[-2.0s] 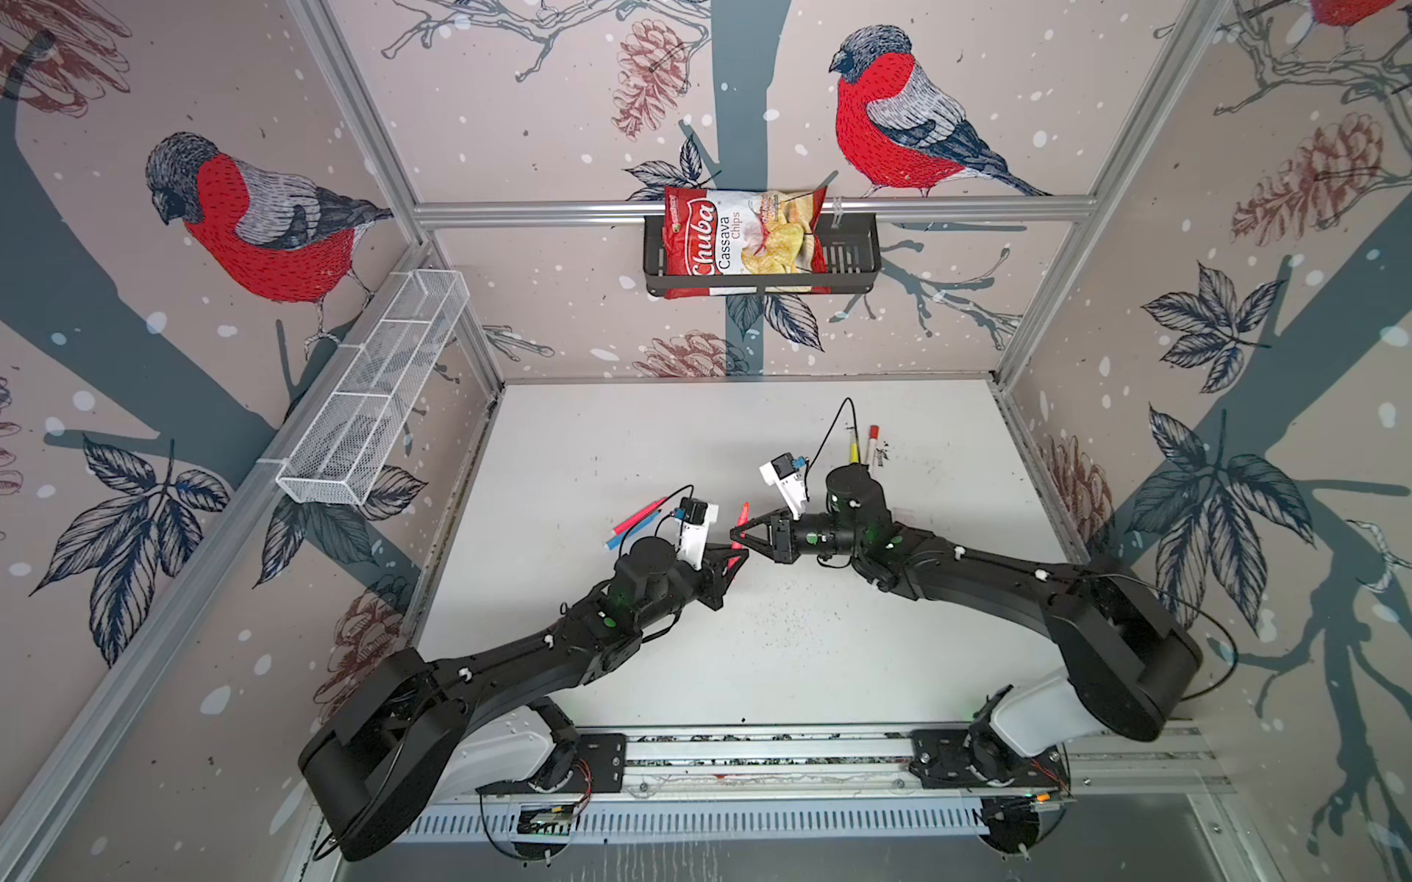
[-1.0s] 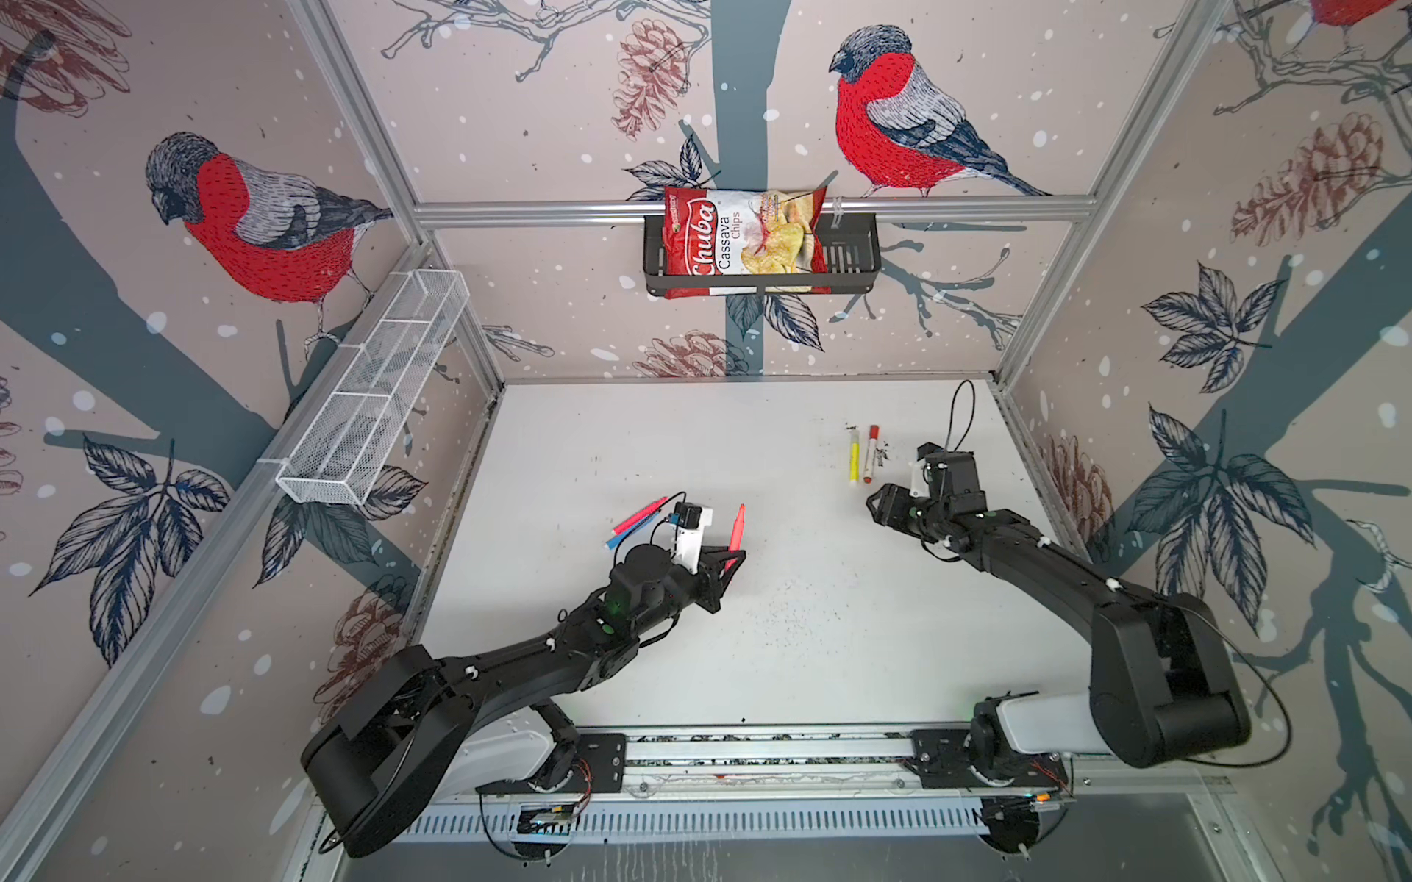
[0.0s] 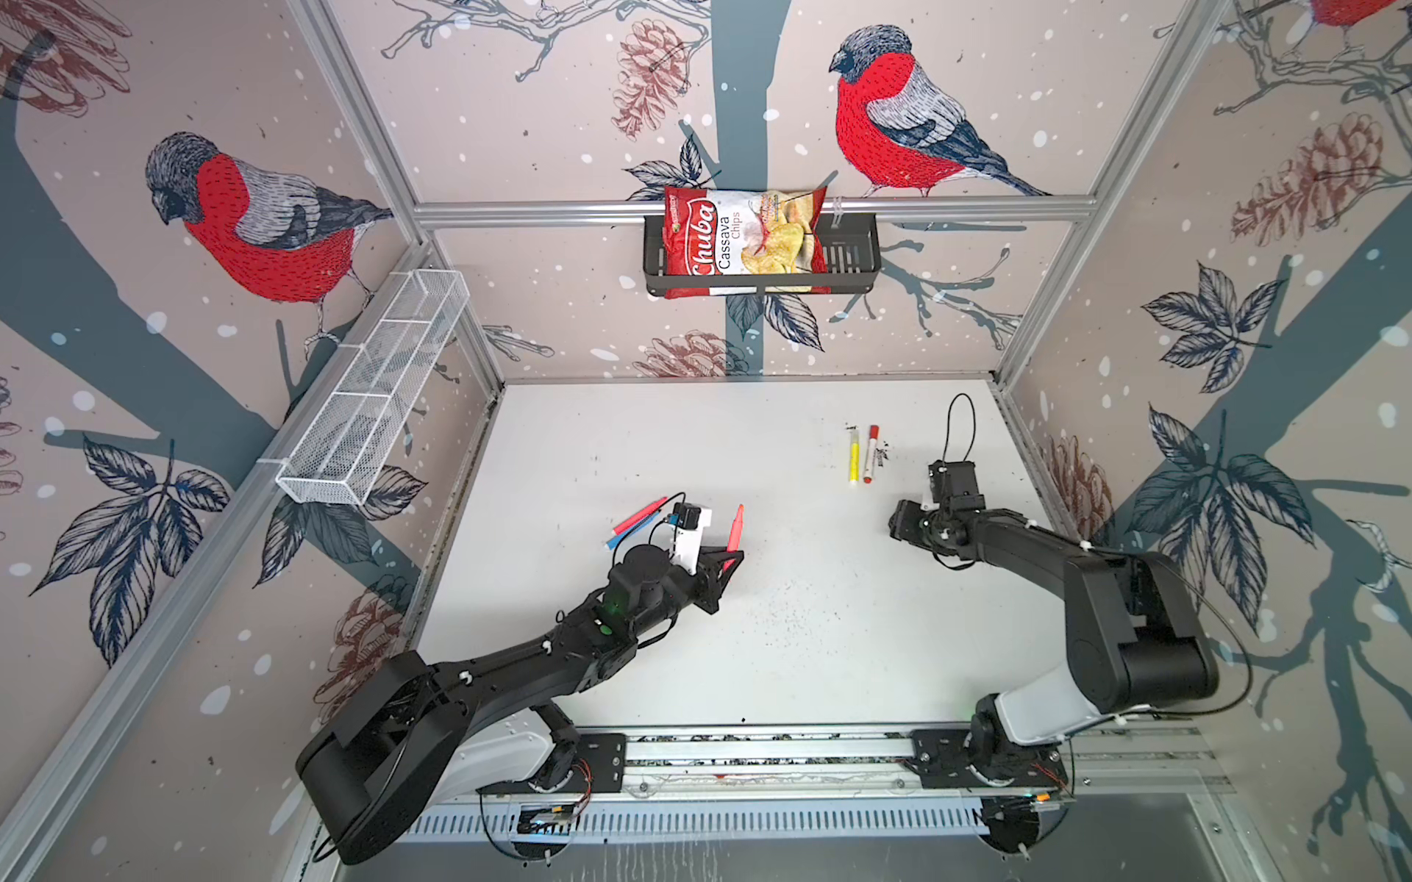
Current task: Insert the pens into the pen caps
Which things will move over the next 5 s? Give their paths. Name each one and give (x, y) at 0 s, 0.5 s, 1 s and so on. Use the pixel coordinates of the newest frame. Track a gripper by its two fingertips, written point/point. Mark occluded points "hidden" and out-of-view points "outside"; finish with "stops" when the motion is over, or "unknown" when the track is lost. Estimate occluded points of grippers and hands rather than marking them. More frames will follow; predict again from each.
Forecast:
translucent pen cap: (894, 523) (887, 526) (859, 533) (873, 519) (851, 526) (830, 526) (810, 521) (789, 516) (773, 522) (767, 532) (771, 538)
robot's right gripper: (891, 522)/(919, 532) (887, 521)/(914, 530) (845, 526)/(869, 530) (859, 500)/(882, 505) (850, 521)/(873, 523) (833, 520)/(855, 520) (812, 507)/(832, 507) (786, 512)/(805, 510) (768, 517)/(786, 515) (765, 534)/(783, 529) (771, 536)/(788, 531)

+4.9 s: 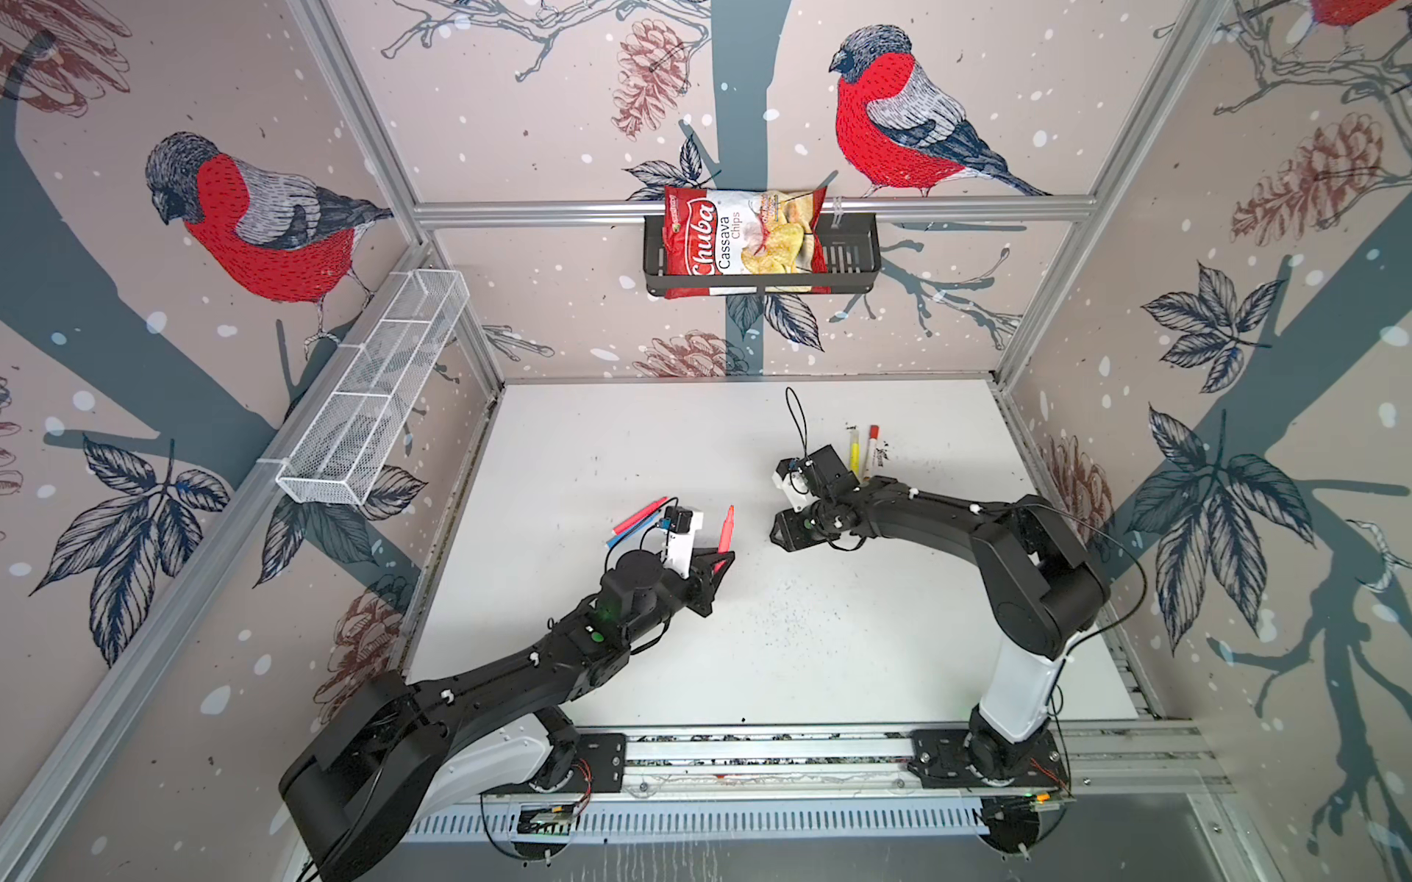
coral highlighter pen: (726, 538) (724, 538) (721, 540) (723, 539) (726, 536) (724, 539) (726, 542) (740, 552) (766, 548) (780, 542) (781, 540)
translucent pen cap: (772, 540) (766, 525) (772, 536) (780, 537) (787, 528) (786, 535) (785, 537) (784, 509) (785, 498) stops
robot's left gripper: (727, 553)/(733, 556) (725, 551)/(732, 555) (724, 554)/(730, 557) (724, 553)/(731, 557) (726, 550)/(733, 553) (725, 553)/(732, 556) (725, 555)/(731, 558) (732, 564)/(738, 567) (776, 567)/(781, 570) (785, 557)/(790, 560) (786, 557)/(791, 561)
robot's right gripper: (771, 538)/(789, 533) (763, 522)/(781, 517) (768, 534)/(787, 528) (776, 539)/(794, 532) (786, 519)/(804, 515) (788, 526)/(804, 524) (791, 532)/(798, 531) (787, 498)/(793, 497) stops

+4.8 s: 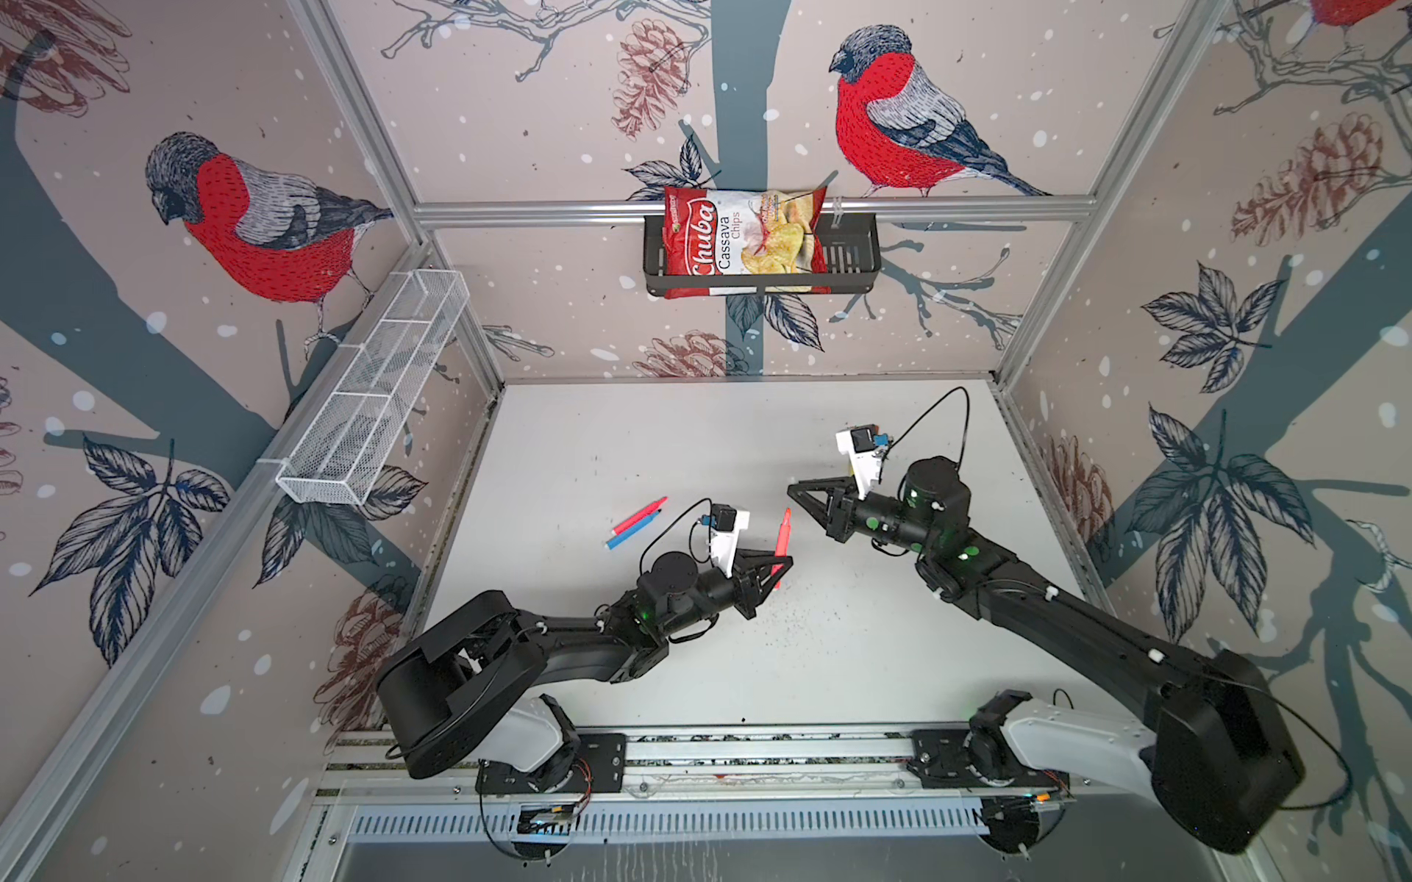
coral highlighter pen: (781, 540) (781, 540) (782, 537) (783, 534) (780, 539) (777, 544) (777, 546) (769, 566) (757, 582) (747, 588) (738, 592)
translucent pen cap: (790, 487) (783, 498) (785, 498) (788, 498) (785, 505) (782, 512) (779, 516) (774, 537) (763, 551) (755, 557) (747, 561)
robot's left gripper: (786, 557)/(791, 561) (786, 555)/(791, 558) (788, 555)/(793, 559) (792, 541)/(797, 546) (786, 541)/(791, 546) (786, 548)/(791, 553) (786, 549)/(791, 554) (780, 568)/(785, 573) (763, 578)/(769, 583) (750, 586)/(756, 591) (739, 591)/(745, 596)
robot's right gripper: (790, 488)/(793, 486) (782, 498)/(785, 495) (785, 509)/(787, 507) (784, 522)/(788, 511) (802, 489)/(818, 468) (763, 490)/(774, 470) (760, 496)/(761, 494) (751, 525)/(753, 521) (742, 537)/(745, 532) (734, 546)/(737, 542) (726, 553)/(729, 549)

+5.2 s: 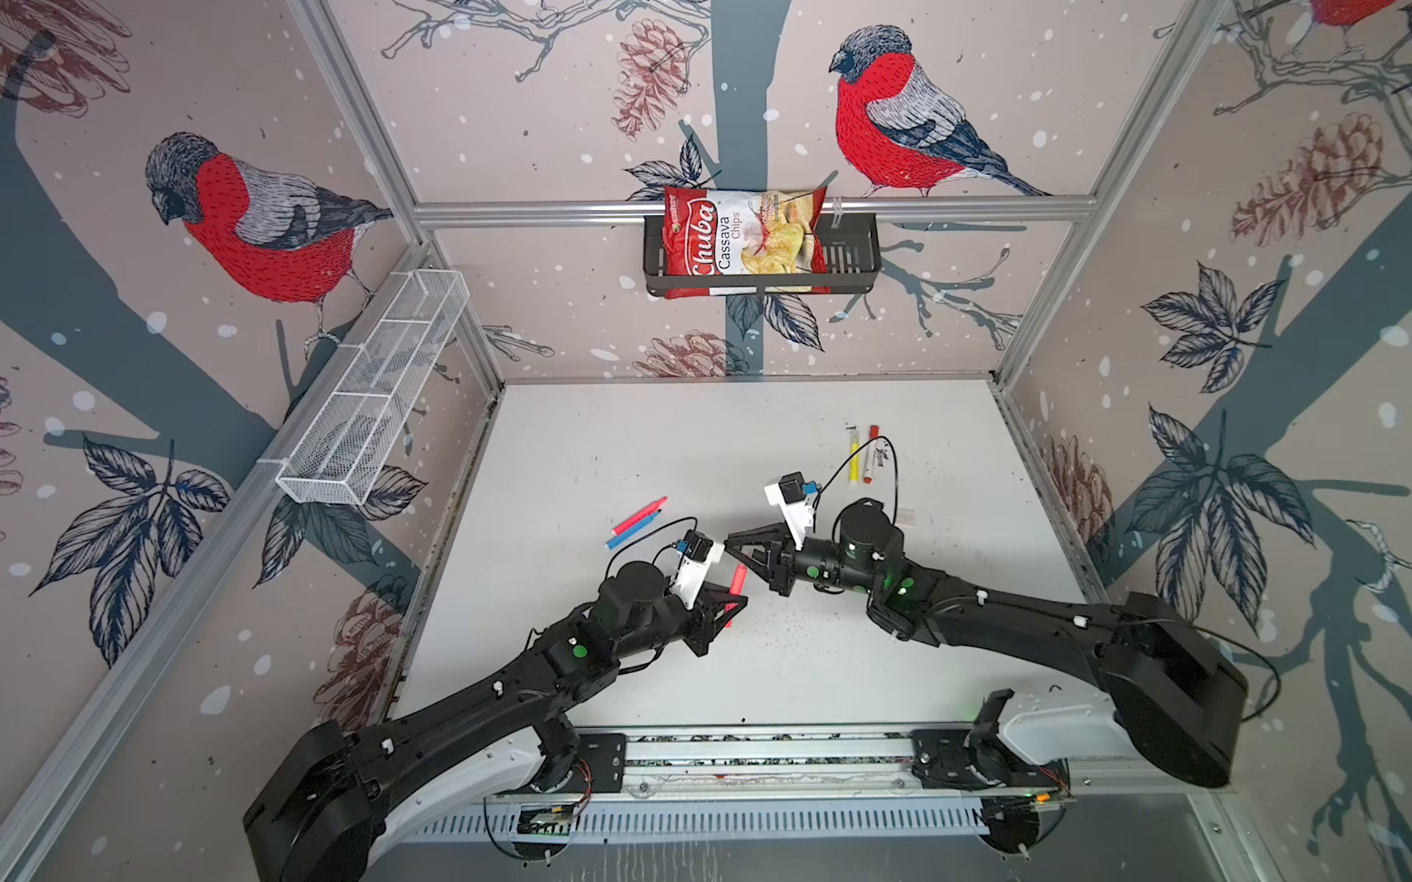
coral highlighter pen: (735, 593) (728, 555) (717, 527) (712, 519) (726, 516) (740, 510) (775, 493) (815, 472) (824, 466) (839, 463) (852, 463)
translucent pen cap: (744, 562) (727, 524) (707, 496) (700, 488) (716, 483) (732, 477) (771, 460) (812, 441) hidden hidden hidden
robot's left gripper: (738, 589)/(744, 593) (738, 589)/(744, 594) (717, 518)/(723, 523) (725, 518)/(731, 522) (740, 520)/(746, 525) (743, 519)/(749, 524) (716, 512)/(742, 527) (699, 514)/(726, 526) (693, 516)/(720, 527) stops
robot's right gripper: (725, 552)/(729, 547) (726, 551)/(729, 547) (754, 521)/(769, 499) (743, 520)/(753, 500) (718, 521)/(725, 507) (718, 512)/(722, 505) (761, 475)/(767, 472) (811, 469)/(817, 469) (814, 453)/(820, 453) (833, 455)/(841, 455) (847, 457)/(860, 457)

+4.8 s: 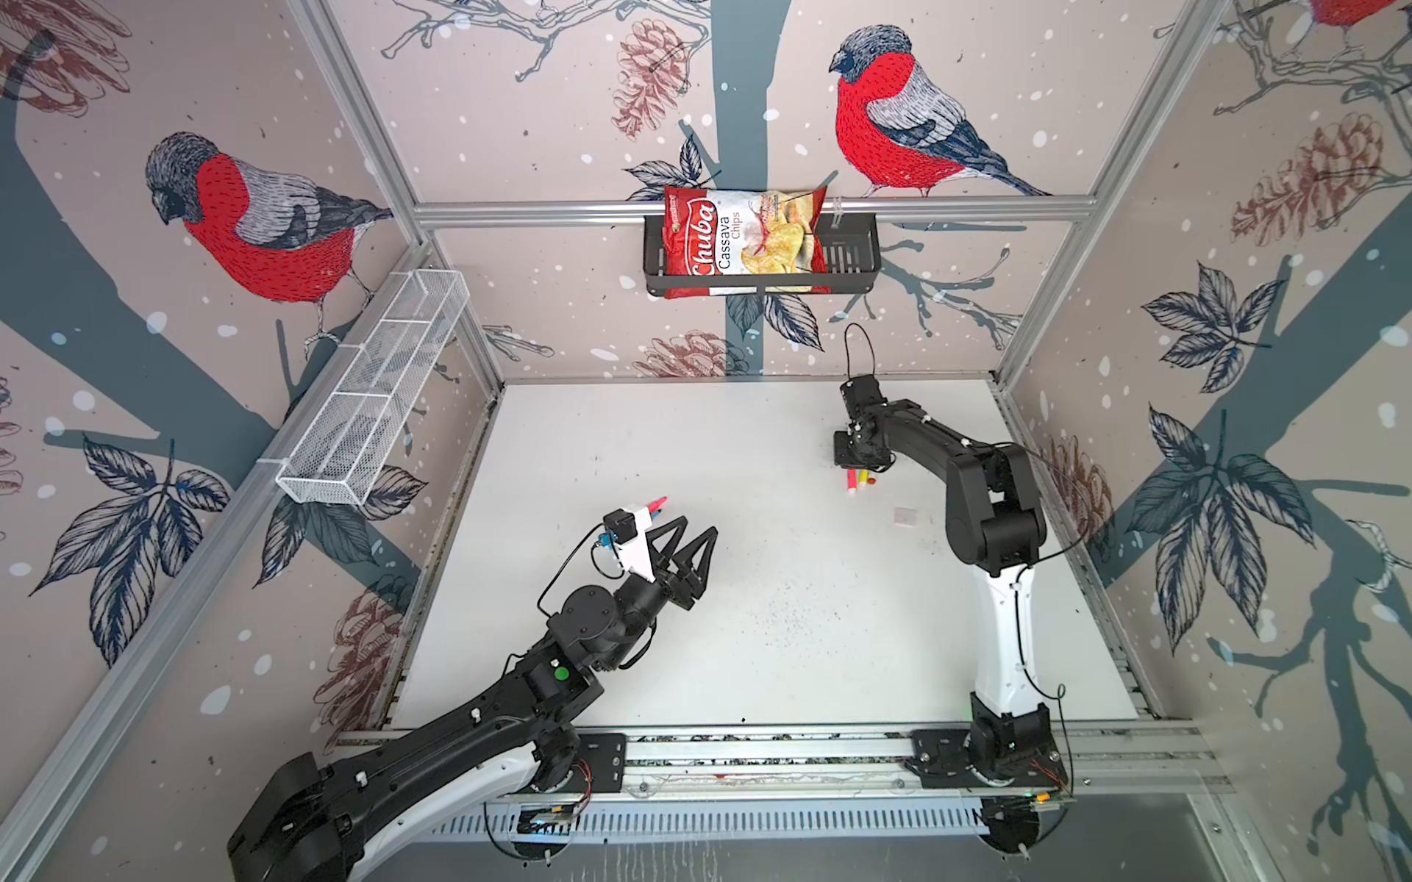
robot's left gripper: (687, 520)/(715, 530) (687, 516)/(716, 527) (685, 517)/(714, 528) (678, 514)/(709, 522) (669, 514)/(701, 519) (665, 513)/(697, 519) (643, 505)/(675, 503) (612, 504)/(641, 495) (609, 508)/(637, 499) (605, 532)/(634, 521) (613, 544)/(641, 535)
robot's right gripper: (844, 460)/(857, 460) (848, 452)/(859, 452) (887, 443)/(902, 446) (892, 448)/(905, 451) (879, 454)/(891, 457) (873, 456)/(885, 458) (876, 457)/(888, 460) (877, 453)/(892, 456) (870, 454)/(888, 458) stops

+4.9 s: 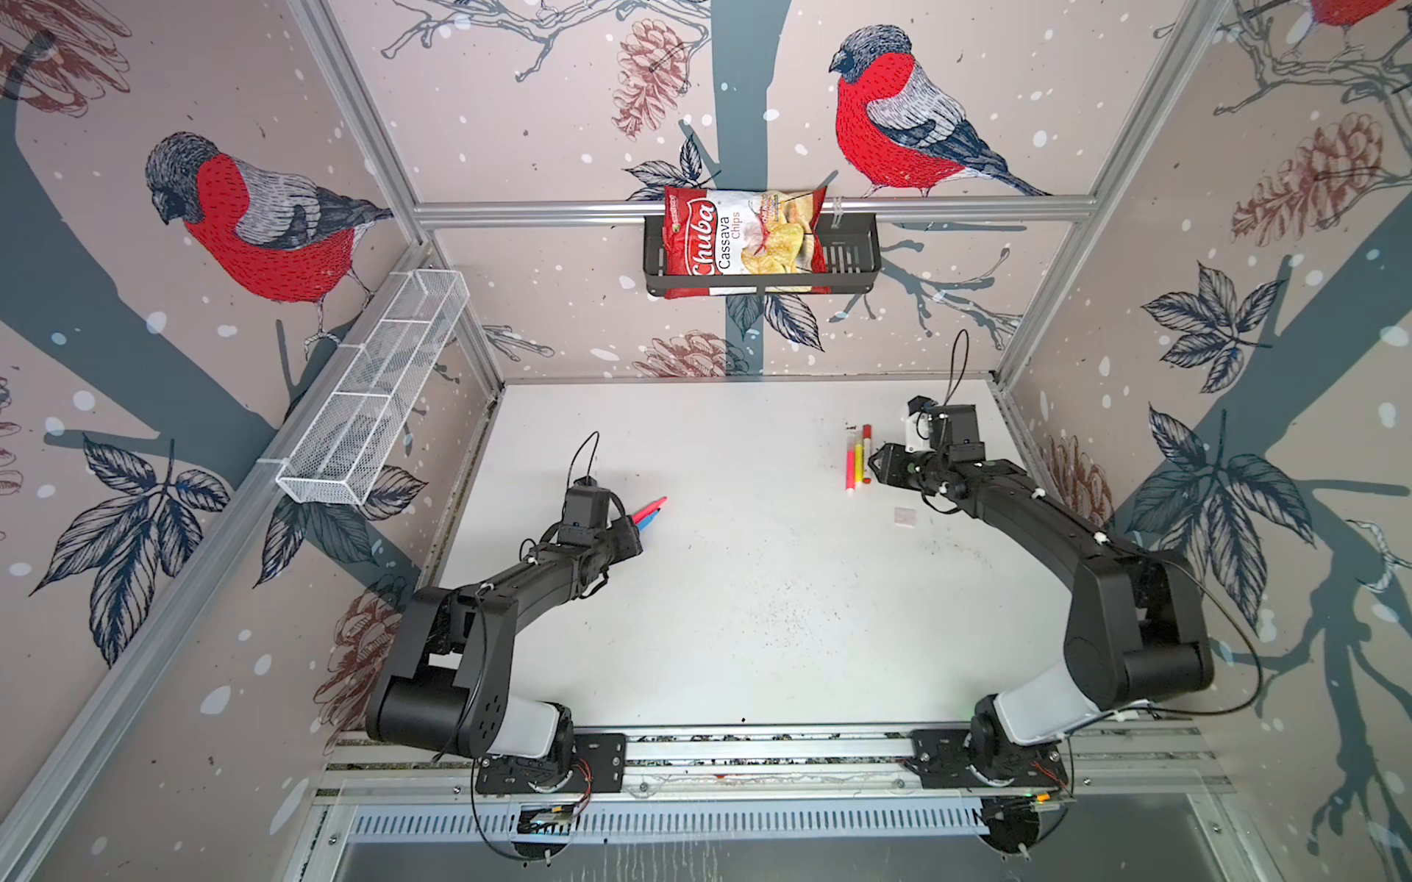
blue highlighter pen: (635, 529) (653, 533) (671, 536) (694, 530) (722, 514) (737, 516) (741, 520) (739, 522) (734, 523) stops
robot's left gripper: (610, 542)/(637, 532) (630, 546)/(656, 539) (652, 548)/(660, 547) (696, 545)/(702, 546) (717, 531)/(723, 533) (731, 535)/(737, 537) (737, 537)/(745, 539) (740, 534)/(749, 538) (741, 533)/(747, 535) (733, 539)/(739, 541) (732, 541)/(738, 544)
robot's right gripper: (869, 461)/(887, 465) (869, 460)/(886, 464) (871, 457)/(888, 460) (855, 467)/(872, 471) (777, 501)/(789, 500) (736, 507)/(745, 504) (732, 509)/(735, 508) (725, 512)/(729, 510) (722, 515)/(730, 511) (846, 468)/(876, 474) (904, 489)/(936, 505)

